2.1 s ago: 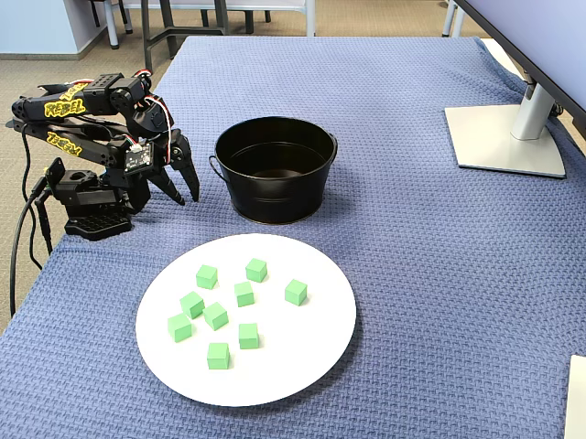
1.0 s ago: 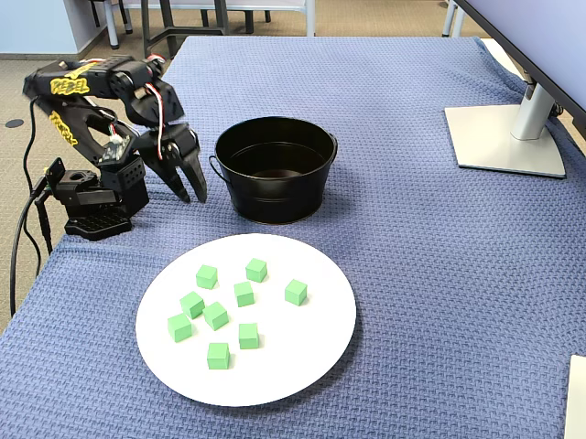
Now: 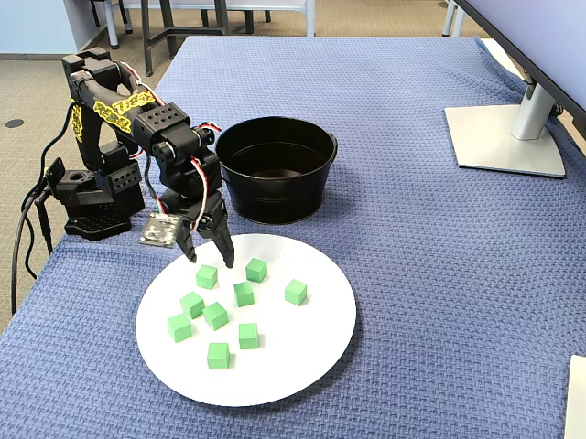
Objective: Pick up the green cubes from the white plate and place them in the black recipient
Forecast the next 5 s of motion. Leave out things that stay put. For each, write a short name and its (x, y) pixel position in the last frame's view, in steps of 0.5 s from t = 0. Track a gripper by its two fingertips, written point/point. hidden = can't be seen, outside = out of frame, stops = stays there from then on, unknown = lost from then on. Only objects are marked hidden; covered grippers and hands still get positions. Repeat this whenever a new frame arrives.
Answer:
green cube: (207, 276) (207, 276) (203, 278) (196, 267) (200, 178) (251, 151) hidden hidden hidden hidden hidden
gripper: (199, 265)/(220, 268) (201, 275)/(222, 276) (202, 278)/(206, 279) (200, 274)/(203, 275) (194, 184)/(197, 184) (257, 150)/(260, 149) (258, 144)/(283, 132) (227, 173)/(258, 163) (215, 250)/(244, 246) (212, 268)/(235, 272) (230, 275)/(253, 280)

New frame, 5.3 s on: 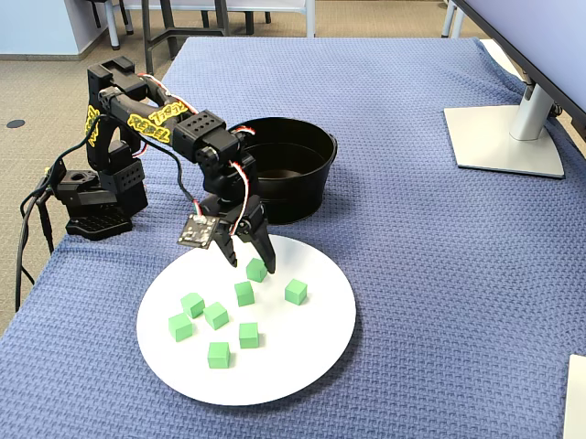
green cube: (256, 270) (254, 269) (251, 268) (248, 266) (250, 266) (250, 266) (245, 262) (235, 226) (220, 153) (256, 152) hidden
gripper: (239, 270)/(262, 274) (243, 272)/(256, 275) (243, 274)/(252, 276) (243, 274)/(247, 275) (243, 275)/(256, 277) (243, 273)/(254, 274) (243, 272)/(246, 272) (225, 233)/(228, 233) (220, 163)/(223, 162) (258, 159)/(262, 157) (254, 159)/(276, 147)

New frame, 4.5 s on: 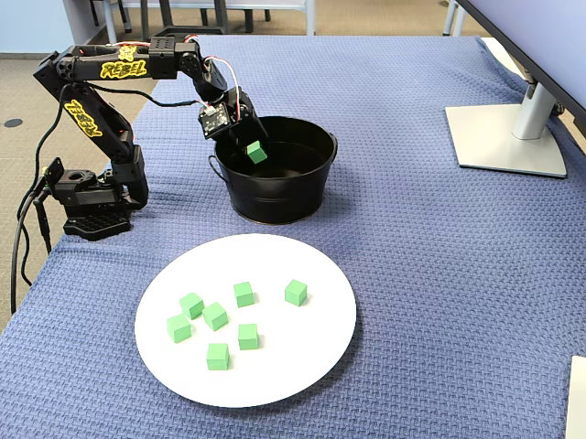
green cube: (244, 294) (244, 294) (244, 294) (244, 294) (244, 294) (244, 294) (244, 294) (241, 294) (236, 294) (215, 246) (224, 192)
gripper: (258, 159)/(262, 157) (254, 159)/(276, 147) (214, 243)/(239, 238) (211, 277)/(231, 277) (219, 284)/(244, 281) (227, 298)/(251, 287) (230, 306)/(249, 298) (233, 307)/(245, 302) (233, 306)/(237, 304) (220, 266)/(224, 265) (211, 167)/(214, 165)

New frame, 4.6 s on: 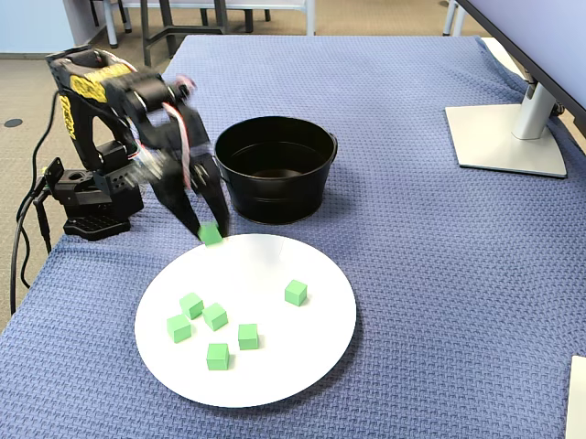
green cube: (210, 234) (227, 182) (244, 130) hidden hidden hidden hidden hidden hidden hidden hidden
gripper: (212, 245)/(215, 244) (219, 153)/(222, 151) (247, 135)/(249, 133) (259, 147)/(280, 132) (237, 154)/(262, 138) (215, 258)/(246, 249) (200, 300)/(230, 287) (194, 297)/(223, 285) (178, 303)/(208, 291) (177, 309)/(205, 296) (179, 318)/(202, 308)

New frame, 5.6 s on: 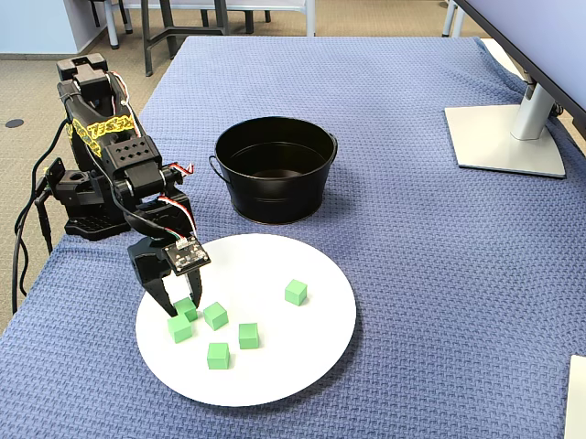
green cube: (186, 309) (187, 286) (212, 200) (251, 142) (262, 146) hidden hidden hidden hidden hidden hidden
green cube: (215, 316) (215, 316) (215, 316) (215, 316) (215, 316) (215, 316) (215, 316) (215, 316) (215, 316) (215, 316) (205, 324)
gripper: (180, 319)/(183, 318) (183, 297)/(186, 296) (207, 203)/(210, 201) (253, 128)/(256, 126) (265, 146)/(291, 132) (237, 196)/(262, 186) (202, 291)/(230, 280) (192, 310)/(217, 296) (196, 323)/(220, 310) (200, 334)/(220, 323) (199, 335)/(205, 331)

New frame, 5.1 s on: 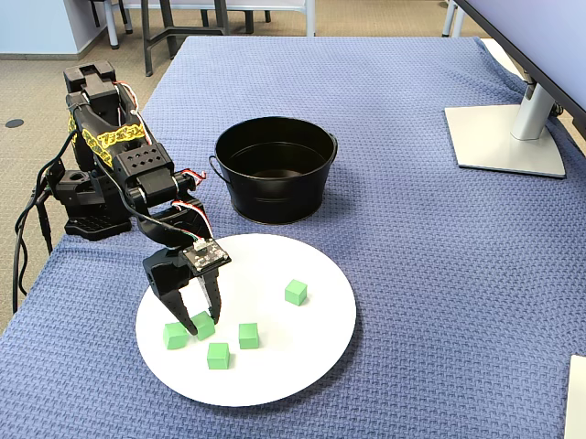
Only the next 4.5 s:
green cube: (202, 326) (192, 293) (198, 201) (219, 193) (240, 185) (261, 177) stops
gripper: (200, 335)/(203, 333) (189, 307)/(193, 305) (193, 204)/(197, 203) (247, 136)/(249, 134) (259, 148)/(275, 137) (238, 198)/(256, 191) (258, 259)/(278, 258) (267, 306)/(291, 289) (288, 297)/(308, 279) (300, 291)/(317, 274)

